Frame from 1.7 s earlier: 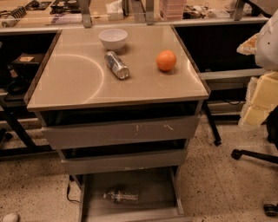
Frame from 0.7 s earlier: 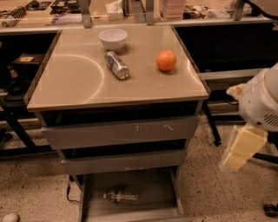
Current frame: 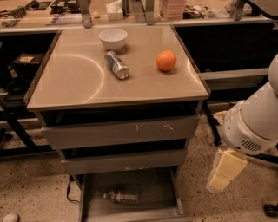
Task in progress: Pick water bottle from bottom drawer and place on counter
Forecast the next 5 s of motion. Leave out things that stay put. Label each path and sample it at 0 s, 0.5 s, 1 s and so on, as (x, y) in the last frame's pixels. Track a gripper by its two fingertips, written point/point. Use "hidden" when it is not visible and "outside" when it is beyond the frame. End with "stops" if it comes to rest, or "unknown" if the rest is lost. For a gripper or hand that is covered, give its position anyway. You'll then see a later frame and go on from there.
robot gripper: (213, 190)/(214, 116) (197, 206)/(201, 134) (187, 214)/(193, 146) (181, 219)/(188, 153) (172, 220)/(180, 168) (162, 220)/(172, 185) (157, 220)/(168, 193) (153, 220)/(164, 194) (146, 220)/(157, 194) (143, 220)/(156, 193) (137, 220)/(152, 192)

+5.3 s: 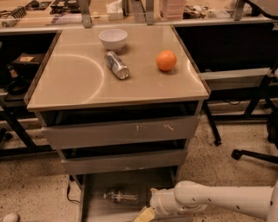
robot gripper: (133, 220)/(151, 190) (129, 220)/(147, 189) (125, 218)/(142, 186) (122, 217)/(139, 186) (116, 215)/(133, 184) (115, 216)/(130, 186) (114, 216)/(129, 186) (113, 215)/(128, 185) (113, 214)/(128, 184) (113, 212)/(125, 186) (114, 209)/(123, 188)

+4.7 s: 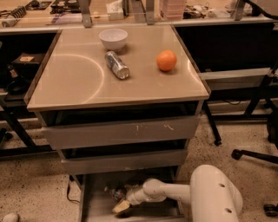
clear plastic water bottle: (120, 197) (119, 198) (118, 199) (119, 200) (121, 200) (126, 202) (132, 203) (136, 202) (135, 201) (135, 200) (134, 198)
robot gripper: (113, 211)/(125, 186) (114, 208)/(122, 189) (116, 204)/(120, 193) (116, 204)/(121, 192) (119, 204)/(123, 193) (123, 206)/(128, 195) (128, 207)/(133, 195) (132, 207)/(137, 194) (131, 206)/(137, 193) (131, 205)/(136, 192) (130, 203)/(135, 190)

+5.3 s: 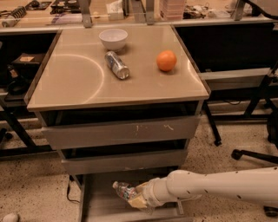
clear plastic water bottle: (134, 197) (135, 190) (133, 182) (129, 178) (127, 176) (126, 168) (122, 150) (117, 138) (113, 125) (103, 108) (94, 95)
robot gripper: (129, 202)/(135, 189) (129, 195)/(135, 181) (128, 186)/(134, 172) (124, 183)/(130, 167) (122, 182)/(128, 165) (121, 175)/(128, 156) (117, 157)/(123, 138) (112, 145)/(119, 125) (108, 133)/(115, 113) (99, 116)/(106, 95) (90, 103)/(98, 81)

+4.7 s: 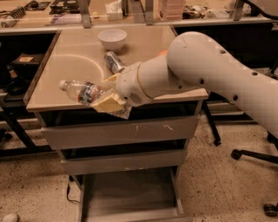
clear plastic water bottle: (96, 99) (93, 94) (83, 83) (73, 75) (72, 72) (70, 69) (68, 68) (68, 70) (68, 69) (68, 70) (69, 73)
robot gripper: (93, 107)/(100, 85) (89, 101)/(97, 79) (79, 90)/(88, 69) (70, 81)/(79, 60) (68, 78)/(78, 58) (66, 74)/(76, 55) (63, 74)/(72, 55) (64, 75)/(73, 57) (63, 75)/(72, 57) (63, 75)/(72, 57) (63, 78)/(73, 62)

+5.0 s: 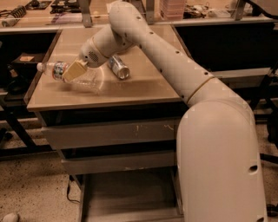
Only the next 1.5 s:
clear plastic water bottle: (69, 73) (68, 74) (68, 75) (69, 79)

